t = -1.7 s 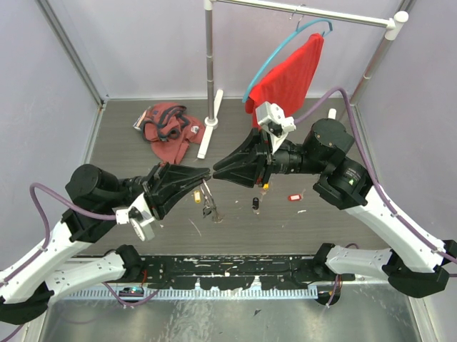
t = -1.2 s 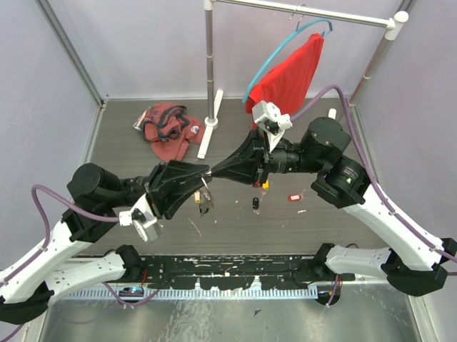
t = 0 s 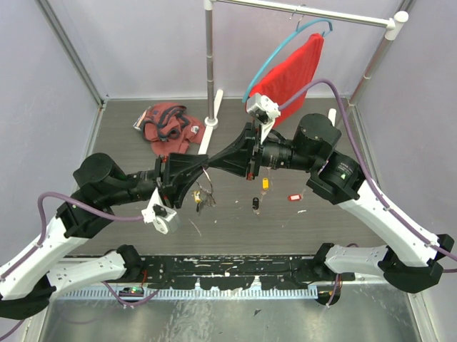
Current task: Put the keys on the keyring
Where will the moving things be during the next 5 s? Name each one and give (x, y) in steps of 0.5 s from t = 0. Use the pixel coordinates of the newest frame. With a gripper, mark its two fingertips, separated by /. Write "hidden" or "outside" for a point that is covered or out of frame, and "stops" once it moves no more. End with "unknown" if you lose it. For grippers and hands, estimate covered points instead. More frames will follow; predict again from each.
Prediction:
metal keyring with keys: (206, 185) (207, 182) (208, 179) (208, 180) (207, 177) (206, 176) (205, 172) (206, 168) (212, 165) (215, 162) (217, 163)
robot's left gripper: (210, 159)/(211, 164) (209, 156)/(210, 162) (209, 156)/(210, 160) (209, 157)/(209, 159) (209, 155)/(210, 158) (209, 148)/(210, 152) (210, 147)/(211, 150) (197, 140)/(202, 151) (212, 142)/(215, 154) (218, 144)/(220, 154) (218, 144)/(219, 149)
robot's right gripper: (209, 161)/(209, 161) (209, 160)/(209, 160) (210, 160)/(210, 160) (210, 160)/(210, 160) (211, 159)/(211, 159) (211, 157)/(211, 157) (212, 155)/(212, 155) (220, 146)/(220, 146) stops

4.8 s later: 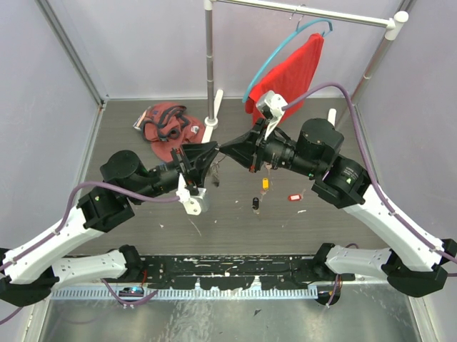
metal keyring with keys: (217, 162) (216, 163) (215, 158) (215, 155) (213, 158) (211, 159) (207, 159) (202, 158) (199, 162) stops
robot's left gripper: (218, 144)/(219, 149) (218, 145)/(219, 147) (218, 146)/(218, 146) (217, 145)/(217, 145) (214, 150)/(214, 150) (213, 153)/(213, 153) (213, 151)/(213, 151) (204, 151)/(204, 151) (201, 154)/(201, 154) stops
robot's right gripper: (221, 147)/(221, 147) (221, 147)/(221, 147) (221, 147)/(221, 147) (229, 152)/(235, 143) (231, 152)/(236, 143) (232, 150)/(239, 141) (235, 148)/(242, 140) (243, 142)/(251, 139) (252, 180)/(260, 178) (253, 197)/(261, 192) (252, 203)/(257, 196)

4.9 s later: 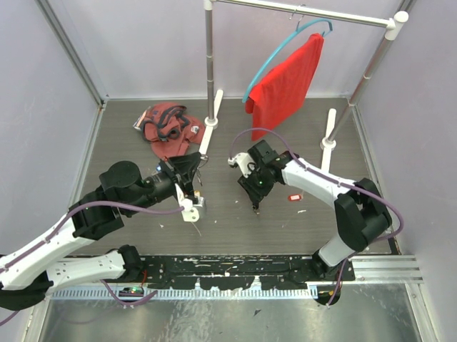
metal keyring with keys: (201, 163) (201, 164) (201, 164) (201, 164) (202, 164) (202, 164) (203, 164) (203, 165) (204, 167) (211, 175) (215, 182)
key with black tag: (256, 204) (256, 204) (256, 204) (256, 206) (255, 207) (255, 207) (255, 210) (253, 216) (247, 193) (246, 174) (240, 165)
robot's left gripper: (201, 156)/(201, 156) (201, 155)/(201, 155) (201, 156)/(201, 156) (201, 156)/(201, 156) (201, 156)/(201, 156) (202, 157)/(202, 157) (202, 156)/(202, 156) (202, 156)/(202, 156) (203, 157)/(203, 157) (211, 164)/(211, 164) (216, 171)/(216, 171)
robot's right gripper: (253, 201)/(257, 195) (252, 210)/(256, 203) (252, 211)/(254, 208) (251, 208)/(251, 208) (247, 208)/(252, 201) (248, 215)/(252, 208) (250, 215)/(253, 210) (251, 212)/(251, 212) (248, 183)/(248, 183) (251, 161)/(251, 161) (242, 159)/(242, 159)

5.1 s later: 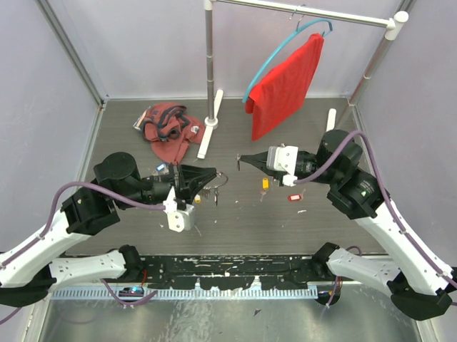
metal keyring with keys: (216, 184) (217, 185) (218, 185) (220, 184) (220, 184) (219, 184) (219, 184) (219, 184) (219, 184) (220, 181) (221, 175)
key with black tag: (239, 162) (234, 167) (230, 172) (229, 175) (228, 178) (228, 181) (228, 181) (229, 181) (230, 185) (227, 181) (223, 174)
robot's left gripper: (217, 173)/(217, 173) (219, 176)/(219, 176) (220, 177)/(220, 177) (222, 176)/(222, 176) (222, 175)/(222, 175) (223, 176)/(223, 176) (223, 176)/(223, 176) (223, 176)/(223, 176) (223, 176)/(223, 176) (223, 172)/(223, 172) (222, 165)/(222, 165)
robot's right gripper: (241, 157)/(241, 157) (235, 163)/(235, 163) (232, 167)/(232, 167) (230, 169)/(230, 169) (228, 172)/(228, 172) (227, 175)/(227, 175) (229, 177)/(229, 177) (231, 177)/(231, 177) (233, 179)/(233, 178) (236, 181)/(234, 171) (237, 165)/(241, 153)

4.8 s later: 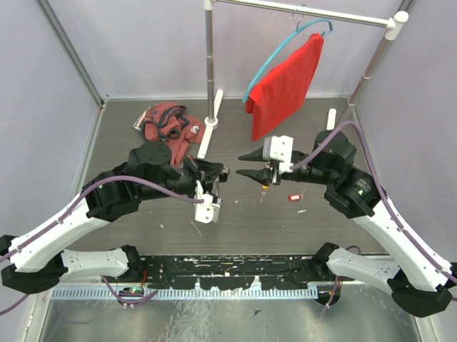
metal keyring with keys: (221, 177) (221, 170) (221, 170) (219, 168) (219, 168) (221, 165) (225, 161) (227, 164) (229, 163) (226, 173) (230, 191)
key with black tag: (224, 176) (223, 169) (222, 168) (223, 169) (222, 168) (225, 165) (230, 160) (232, 164) (235, 163) (233, 177) (235, 201)
robot's left gripper: (223, 167)/(223, 167) (222, 159)/(222, 159) (222, 159)/(222, 159) (223, 158)/(223, 158) (223, 158)/(223, 158) (224, 151)/(224, 162) (212, 150)/(216, 167) (212, 156)/(225, 175) (224, 159)/(226, 160) (221, 166)/(221, 166) (222, 179)/(222, 179)
robot's right gripper: (237, 170)/(239, 158) (230, 159)/(237, 151) (227, 156)/(231, 151) (223, 157)/(225, 155) (224, 160)/(226, 158) (226, 158)/(226, 158) (235, 148)/(235, 148) (236, 155)/(236, 155) (238, 155)/(238, 155) (237, 159)/(244, 153) (262, 146)/(289, 136)

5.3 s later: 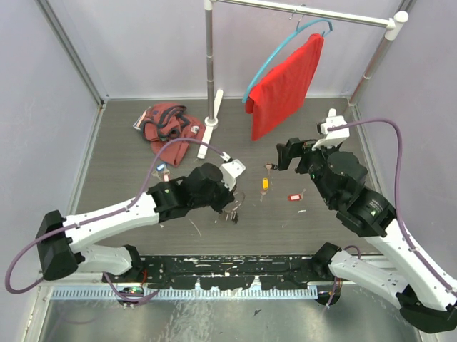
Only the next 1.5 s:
key with black tag: (236, 218) (244, 219) stops
robot's left gripper: (232, 197)/(232, 197) (222, 189)/(231, 194) (178, 155)/(200, 154) (125, 156)/(149, 146)
robot's right gripper: (279, 145)/(309, 141) (279, 146)/(309, 145) (275, 150)/(305, 143) (317, 142)/(351, 142)

